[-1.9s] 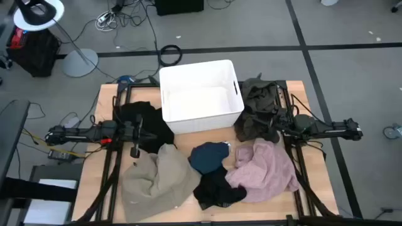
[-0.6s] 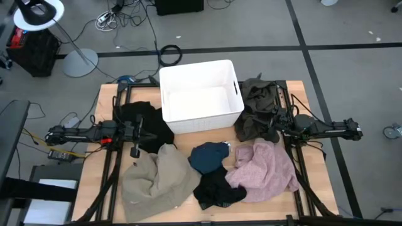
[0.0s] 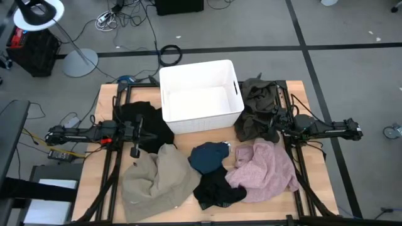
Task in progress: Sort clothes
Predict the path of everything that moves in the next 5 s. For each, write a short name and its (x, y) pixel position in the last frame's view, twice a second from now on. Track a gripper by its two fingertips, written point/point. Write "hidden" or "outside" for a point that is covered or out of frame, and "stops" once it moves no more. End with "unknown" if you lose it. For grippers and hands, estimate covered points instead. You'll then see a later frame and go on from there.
robot's right gripper: (252, 118)/(255, 111) (252, 118)/(255, 111) (252, 118)/(255, 111) (252, 118)/(255, 111) (252, 119)/(255, 111) (255, 119)/(255, 112) (258, 123)/(256, 115) (258, 115)/(257, 109) (264, 99)/(268, 95) (267, 97)/(273, 92) (277, 100)/(283, 95)

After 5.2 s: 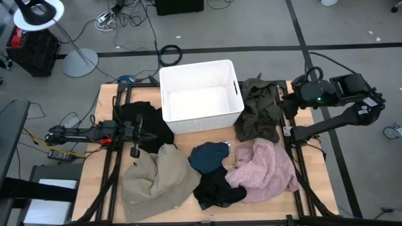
dark olive garment: (258, 110) (258, 110) (258, 110) (258, 110) (258, 111) (259, 111) (261, 106) (265, 76) (268, 46) (251, 36) (231, 39)
robot's right gripper: (276, 103)/(281, 99) (271, 100)/(277, 96) (266, 108)/(277, 105) (254, 110)/(269, 106) (249, 122)/(263, 119) (257, 117)/(259, 116) (266, 108)/(267, 109) (276, 75)/(278, 75) (275, 38)/(276, 37) (264, 12)/(265, 11) (247, 3)/(248, 1)

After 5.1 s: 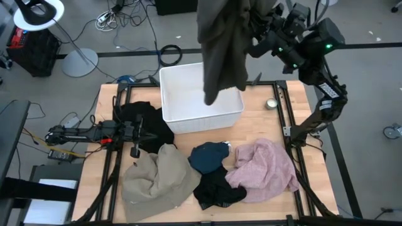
dark olive garment: (227, 39) (218, 55) (208, 71) (202, 84) (201, 94) (201, 97) stops
robot's right gripper: (244, 2)/(245, 1) (222, 27)/(224, 25) (209, 62)/(210, 60) (204, 82)/(205, 80) (204, 93)/(208, 88) (205, 89)/(211, 81) (215, 82)/(215, 82) (237, 98)/(238, 96) (237, 119)/(241, 112) (231, 142)/(232, 133) (215, 157)/(212, 148)

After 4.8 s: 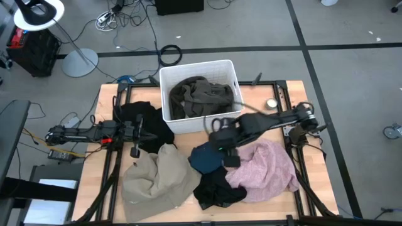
dark blue garment: (209, 157) (209, 158) (208, 156) (208, 155) (209, 146) (211, 113) (204, 93) (203, 97) (202, 103) stops
robot's right gripper: (222, 151)/(222, 142) (205, 159)/(203, 150) (205, 165)/(204, 157) (208, 161)/(208, 161) (214, 139)/(214, 139) (221, 94)/(221, 93) (211, 73)/(211, 73) (204, 88)/(204, 88) (202, 103)/(202, 103) (200, 110)/(203, 107) (201, 101)/(205, 95)

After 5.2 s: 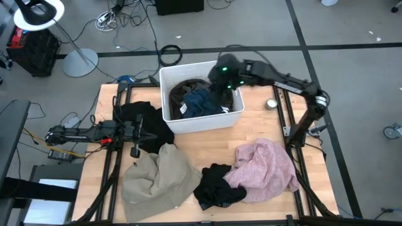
robot's left gripper: (157, 137)/(157, 137) (157, 137)/(157, 137) (157, 137)/(157, 137) (157, 137)/(157, 137) (157, 137)/(157, 137) (158, 132)/(158, 132) (151, 127)/(151, 127) (139, 116)/(139, 116) (146, 121)/(147, 125) (149, 123)/(152, 128) (149, 128)/(153, 132)
robot's right gripper: (206, 95)/(209, 88) (227, 98)/(228, 90) (228, 127)/(228, 121) (223, 142)/(223, 142) (225, 139)/(225, 139) (226, 140)/(226, 140) (226, 140)/(226, 139) (226, 140)/(226, 139) (226, 141)/(226, 141) (230, 149)/(230, 149) (231, 151)/(231, 151)

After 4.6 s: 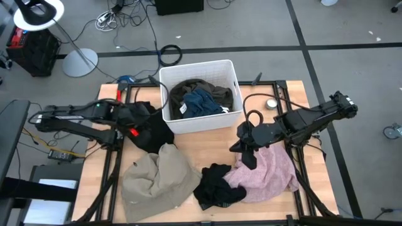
large black garment: (146, 126) (146, 126) (146, 126) (146, 126) (147, 124) (146, 118) (154, 104) (163, 76) (172, 93) (180, 110) (185, 120)
robot's left gripper: (149, 124)/(152, 130) (150, 128)/(153, 132) (143, 135)/(147, 137) (150, 132)/(150, 132) (142, 107)/(142, 107) (141, 88)/(141, 88) (156, 64)/(156, 64) (153, 10)/(153, 10) (182, 7)/(182, 7) (179, 72)/(179, 72) (188, 89)/(190, 91)
robot's right gripper: (230, 150)/(230, 150) (231, 151)/(231, 151) (231, 151)/(231, 151) (231, 151)/(231, 151) (234, 145)/(234, 145) (237, 147)/(237, 147) (233, 155)/(233, 155) (232, 160)/(232, 160) (233, 163)/(233, 163) stops

